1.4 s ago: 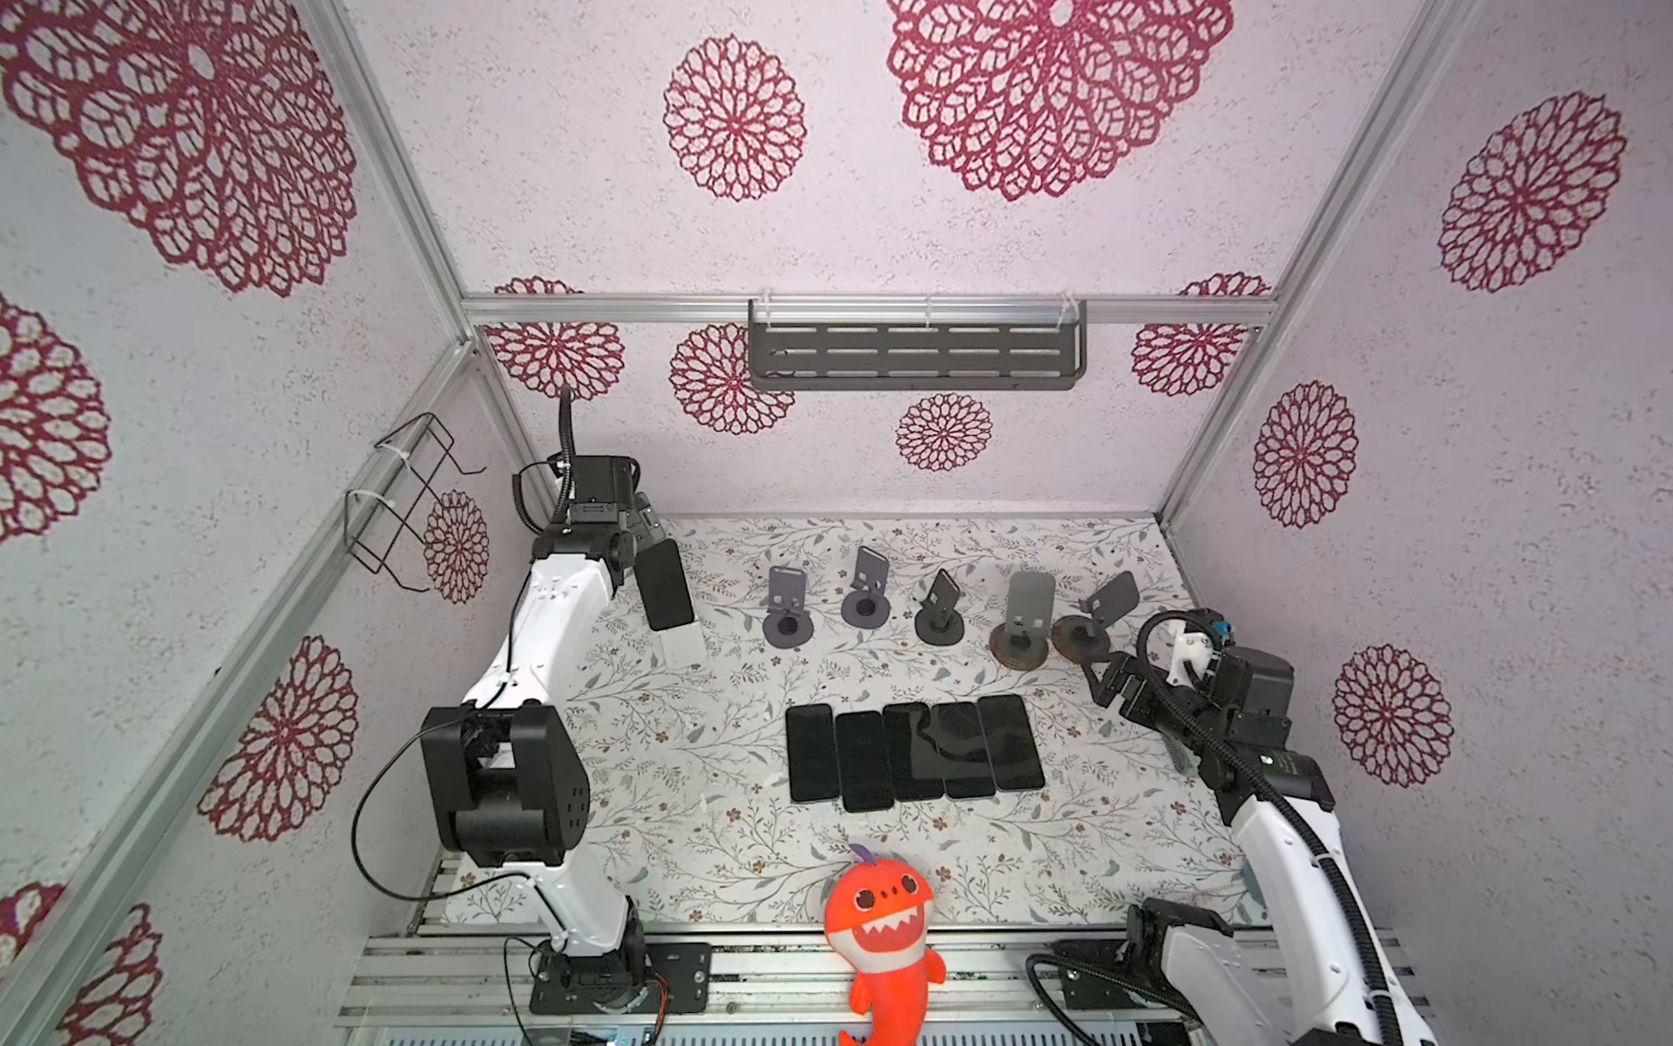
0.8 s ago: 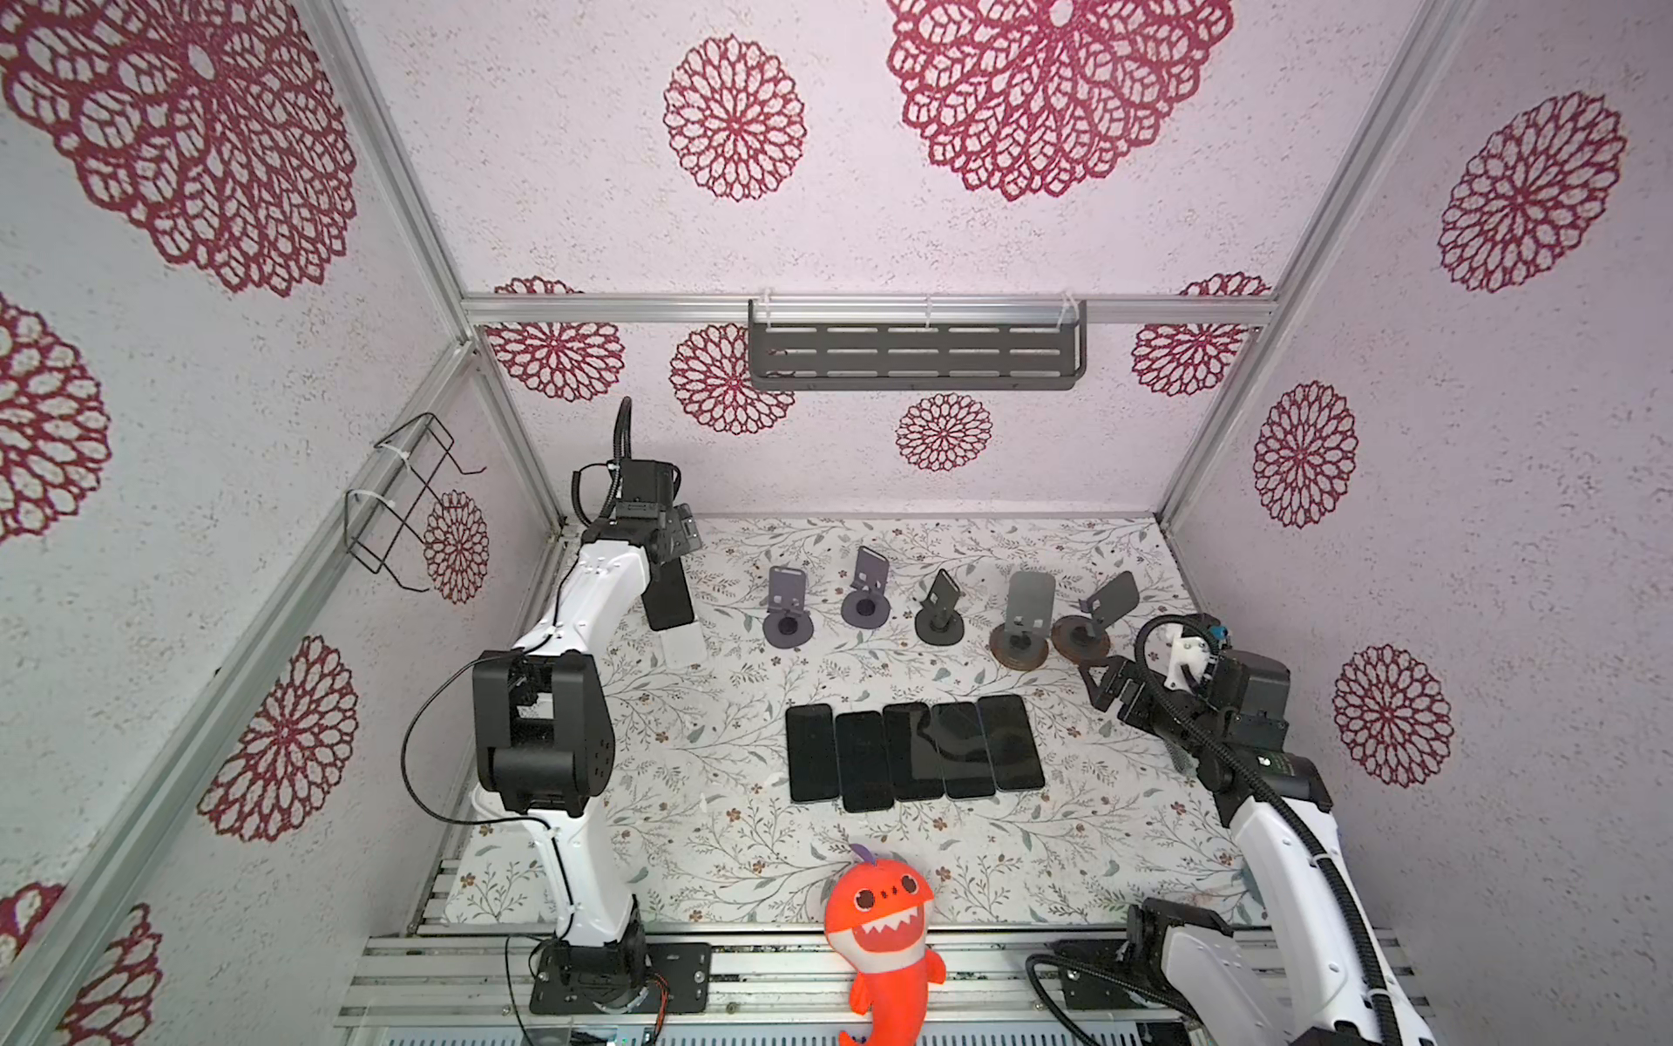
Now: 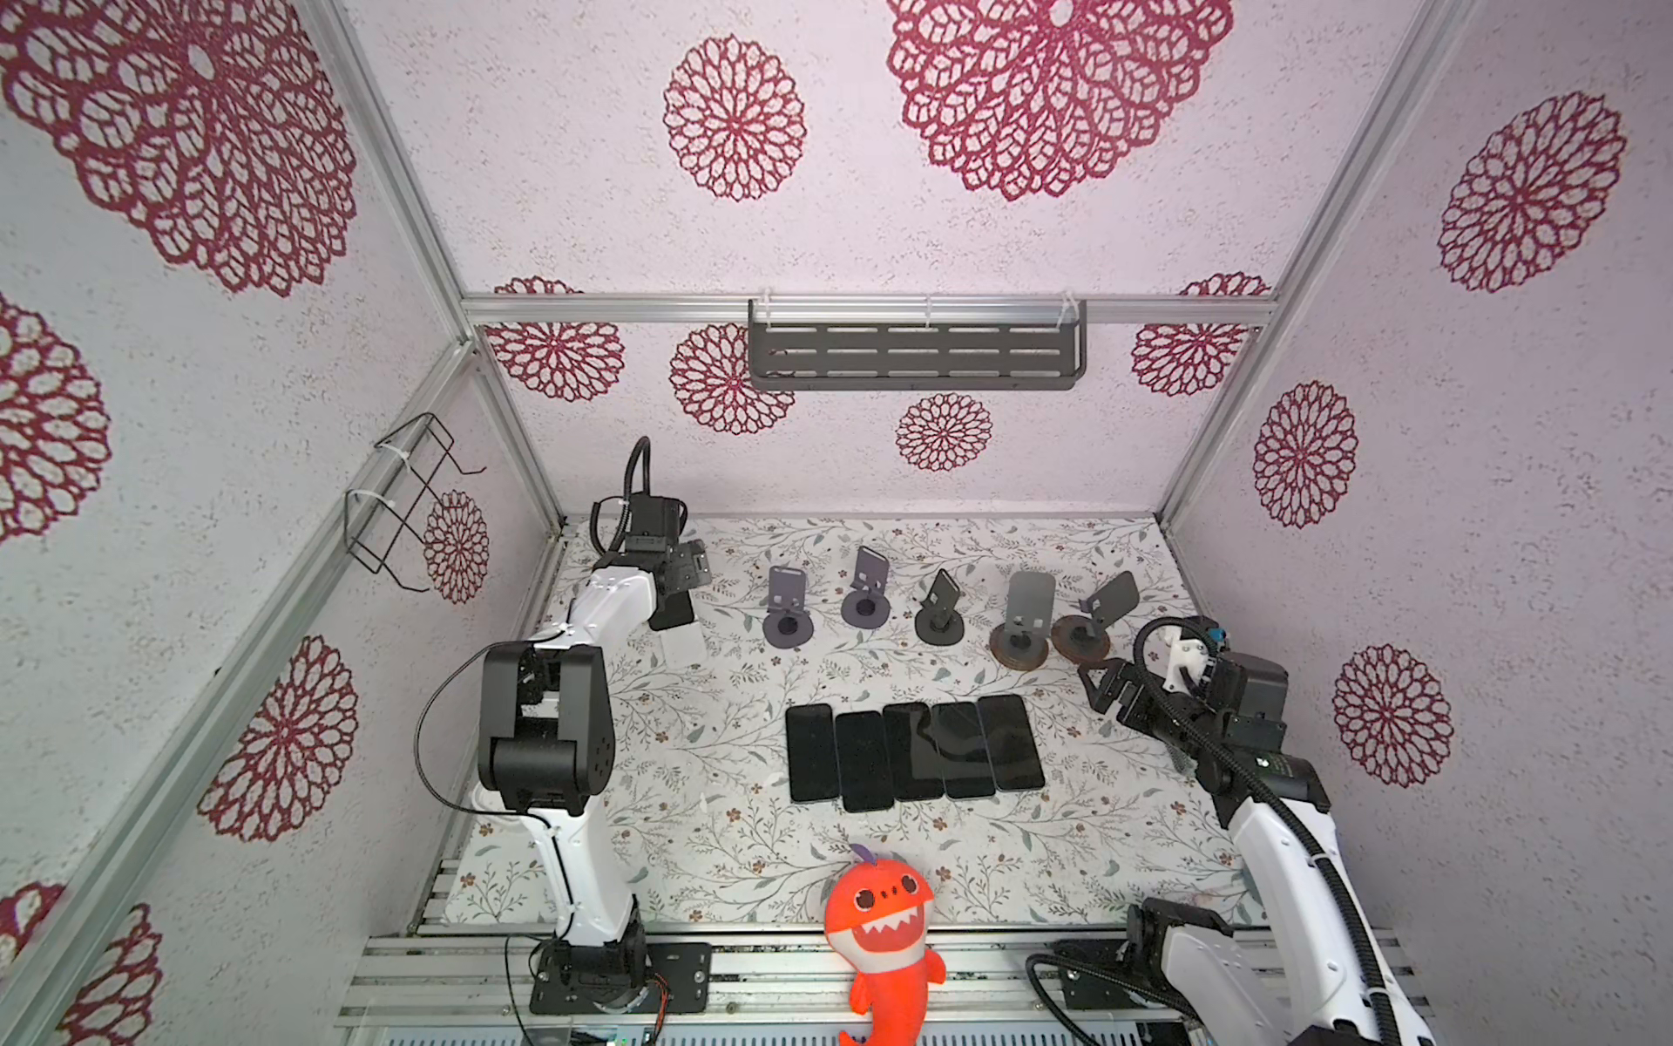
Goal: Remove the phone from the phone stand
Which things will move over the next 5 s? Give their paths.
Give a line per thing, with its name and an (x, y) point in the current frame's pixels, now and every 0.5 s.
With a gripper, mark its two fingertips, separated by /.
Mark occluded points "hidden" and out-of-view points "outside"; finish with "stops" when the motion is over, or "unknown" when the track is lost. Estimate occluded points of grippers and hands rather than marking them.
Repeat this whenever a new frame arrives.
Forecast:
black smartphone: (664, 583) (664, 583) (664, 583) (664, 583) (664, 583) (664, 583) (664, 583) (687, 602) (728, 659) (751, 739) (760, 755)
robot's left gripper: (632, 577)/(691, 563) (633, 593)/(692, 579) (633, 580)/(690, 566) (637, 570)/(685, 558) (635, 570)/(682, 559) (635, 572)/(681, 560) (629, 568)/(677, 555) (654, 561)/(704, 550) (704, 628)/(756, 622) (738, 734)/(789, 728) (741, 739)/(791, 735)

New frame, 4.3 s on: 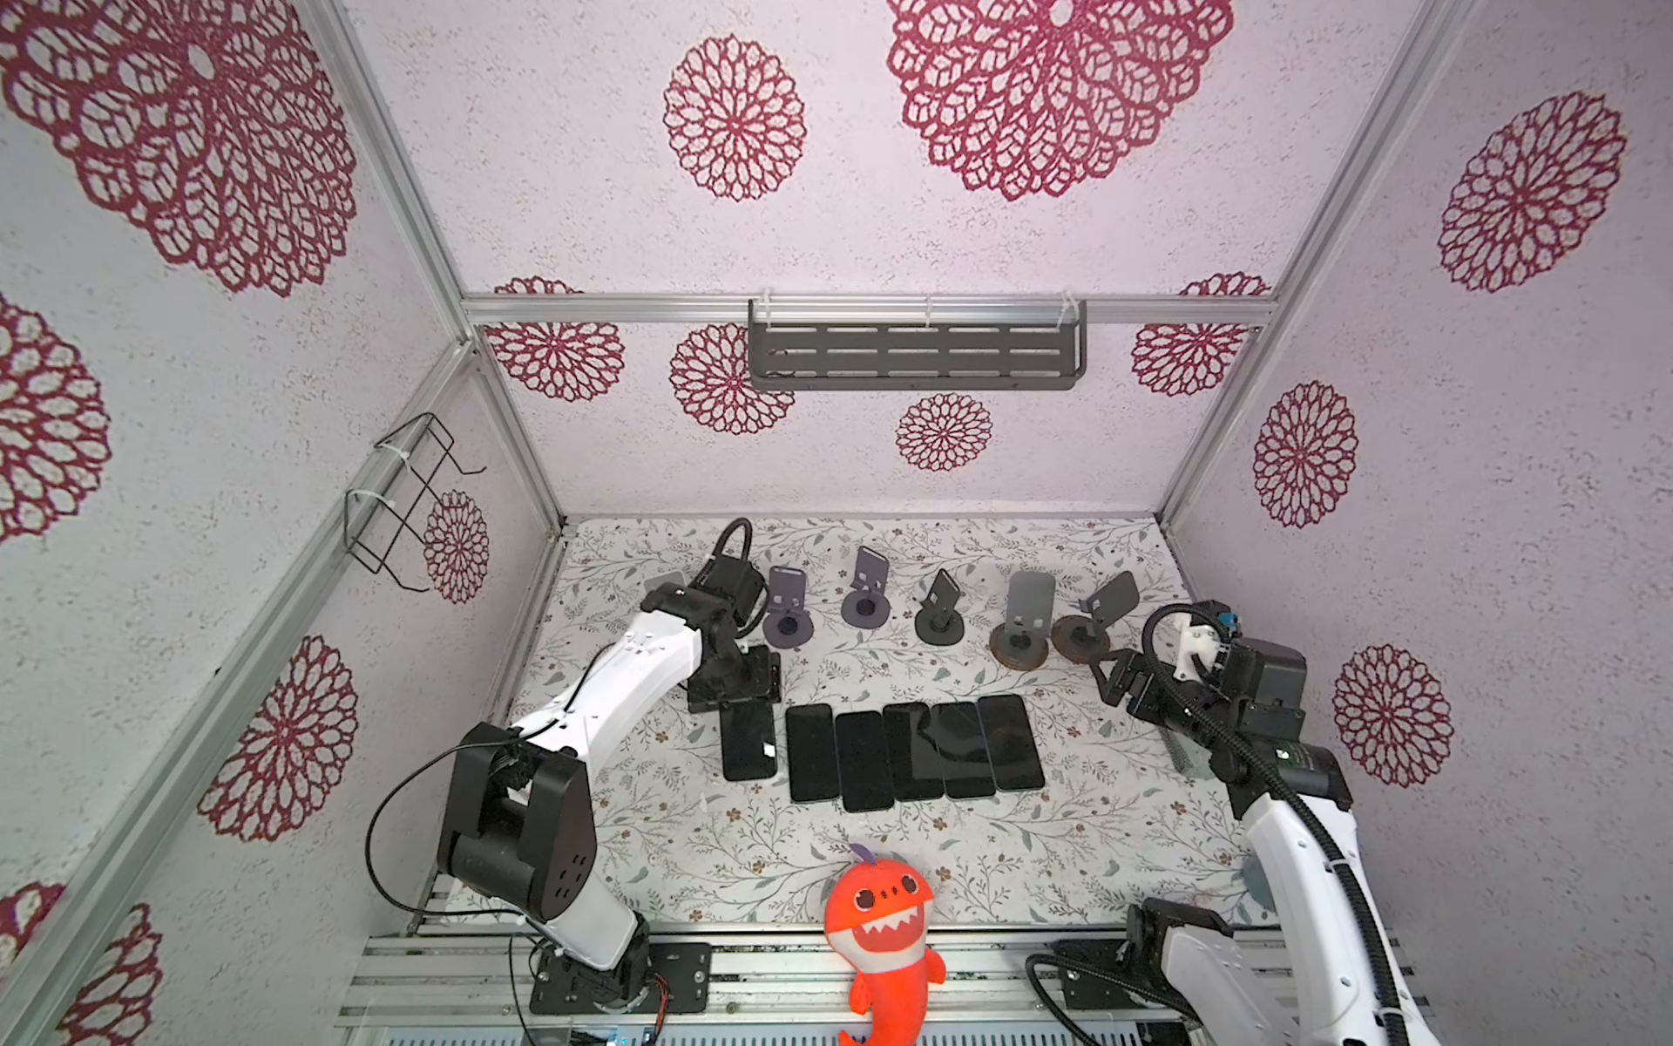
black smartphone: (748, 732) (756, 748) (762, 763) stops
robot's left gripper: (726, 705)/(777, 698) (746, 736)/(796, 731) (737, 744)/(786, 740) (733, 736)/(788, 731) (734, 735)/(789, 729) (680, 663)/(748, 650) (587, 664)/(655, 638) (551, 664)/(615, 635) (557, 656)/(621, 633) (573, 659)/(637, 641) (573, 653)/(637, 635)
robot's right gripper: (1091, 660)/(1145, 679) (1089, 666)/(1142, 687) (1089, 669)/(1143, 690) (1089, 670)/(1142, 690) (1089, 673)/(1143, 693) (1106, 685)/(1172, 708) (1122, 685)/(1191, 716) (1107, 696)/(1179, 718) (1094, 668)/(1164, 683) stops

